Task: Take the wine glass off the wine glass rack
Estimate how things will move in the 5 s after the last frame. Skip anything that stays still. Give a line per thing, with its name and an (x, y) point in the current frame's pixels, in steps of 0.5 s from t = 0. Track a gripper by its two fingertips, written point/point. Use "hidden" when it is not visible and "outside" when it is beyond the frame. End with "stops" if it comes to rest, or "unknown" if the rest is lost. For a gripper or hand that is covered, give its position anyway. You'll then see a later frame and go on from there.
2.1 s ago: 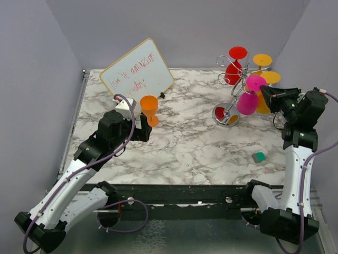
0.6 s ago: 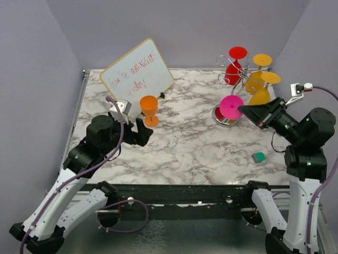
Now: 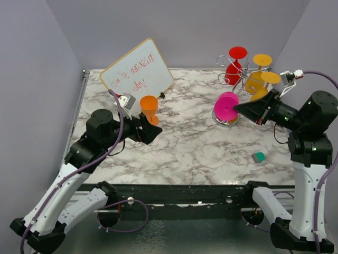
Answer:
pink wine glass: (227, 107) (205, 104) (189, 113) (176, 122) (172, 125) (170, 125) (170, 123) (172, 126) (176, 125) (172, 131) (167, 137)
robot's left gripper: (146, 122)/(162, 129) (151, 113)/(167, 119) (155, 117)/(168, 123) (170, 128)/(175, 134) (172, 134)/(172, 134) (170, 137)/(170, 137) (170, 136)/(170, 136) (167, 132)/(172, 141) (155, 121)/(167, 132) (143, 111)/(158, 118) (154, 115)/(160, 128)
robot's right gripper: (234, 106)/(235, 106) (213, 99)/(213, 99) (183, 124)/(183, 124) (179, 124)/(179, 124) (180, 134)/(181, 130) (177, 147)/(177, 141) (171, 139)/(171, 139) (173, 141)/(173, 141) (177, 143)/(177, 142) (173, 153)/(173, 153) (175, 158)/(174, 158)

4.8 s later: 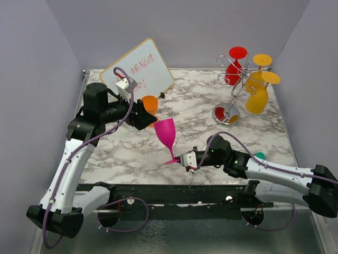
pink wine glass: (166, 137) (168, 137) (168, 140) (168, 142) (167, 142) (165, 139) (162, 129) (171, 116) (174, 111) (168, 108) (167, 108)
robot's left gripper: (145, 109)/(157, 118) (159, 115)/(162, 127) (164, 121)/(164, 130) (166, 133)/(166, 134) (165, 137)/(165, 137) (164, 136)/(164, 136) (165, 124)/(165, 124) (176, 110)/(176, 110) (182, 108)/(182, 108) (179, 105)/(179, 105) (178, 106)/(179, 106)
robot's right gripper: (173, 159)/(173, 159) (175, 159)/(175, 159) (177, 162)/(177, 161) (178, 162)/(177, 161) (178, 162)/(177, 159) (180, 166)/(178, 153) (185, 161)/(190, 140) (189, 154)/(200, 139) (188, 154)/(198, 142) stops

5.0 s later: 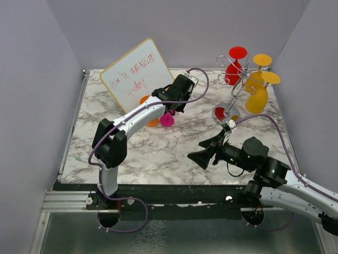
robot's left gripper: (178, 106)/(179, 106) (177, 102)/(177, 102) (177, 103)/(177, 103) (173, 103)/(179, 106) (174, 96)/(183, 100) (161, 89)/(177, 96) (148, 107)/(166, 113) (139, 113)/(157, 117) (137, 115)/(155, 119) (138, 116)/(156, 119) (140, 116)/(157, 119)
robot's right gripper: (188, 154)/(198, 143) (188, 154)/(198, 143) (187, 154)/(197, 144) (186, 154)/(197, 144) (191, 148)/(203, 142) (202, 141)/(215, 141) (210, 132)/(225, 134) (196, 131)/(216, 131) (216, 123)/(234, 128) (246, 91)/(269, 98) (260, 58)/(284, 66)

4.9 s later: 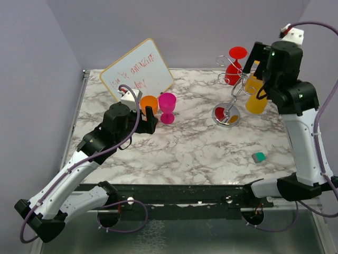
yellow wine glass: (261, 95) (261, 95) (262, 95) (262, 95) (264, 94) (268, 91) (273, 90) (272, 89) (270, 91) (259, 89) (261, 91)
robot's right gripper: (251, 61)/(276, 68) (287, 65)/(301, 79) (279, 75)/(285, 86) (276, 78)/(280, 85) (277, 79)/(278, 82) (278, 80)/(278, 80) (280, 79)/(280, 79) (279, 81)/(279, 81) (276, 83)/(276, 83) (273, 87)/(273, 87) (272, 83)/(272, 83)

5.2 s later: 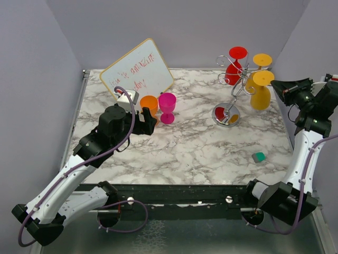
yellow wine glass: (261, 92) (262, 89) (256, 91) (250, 92) (250, 90) (251, 89) (251, 89) (250, 89) (248, 91) (245, 95) (245, 95)
yellow wine glass: (257, 76) (257, 76) (257, 76) (257, 76) (257, 76) (257, 76) (257, 76) (257, 76) (258, 79) (257, 84) (258, 85)
robot's left gripper: (139, 116)/(156, 119) (139, 116)/(156, 120) (139, 116)/(156, 120) (139, 116)/(156, 120) (139, 116)/(156, 120) (140, 117)/(157, 120) (154, 115)/(169, 122) stops
robot's right gripper: (273, 82)/(273, 82) (275, 78)/(275, 78) (278, 77)/(278, 78) (279, 83)/(279, 83) (277, 88)/(278, 90) (271, 96)/(274, 102) (259, 86)/(266, 96) (241, 84)/(253, 91) (225, 86)/(240, 91) (214, 85)/(230, 91) (221, 86)/(237, 92)

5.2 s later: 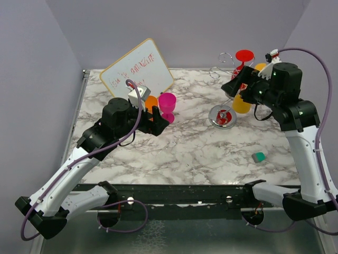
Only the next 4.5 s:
yellow wine glass: (245, 95) (245, 95) (245, 95) (245, 95) (248, 93) (251, 91) (251, 92) (252, 90) (263, 90) (275, 92)
robot's right gripper: (223, 86)/(239, 92) (243, 69)/(262, 77) (258, 75)/(269, 84) (255, 77)/(260, 84) (254, 77)/(256, 82) (256, 80)/(256, 81) (259, 80)/(259, 80) (261, 79)/(261, 79) (267, 78)/(267, 78) (278, 81)/(278, 81)

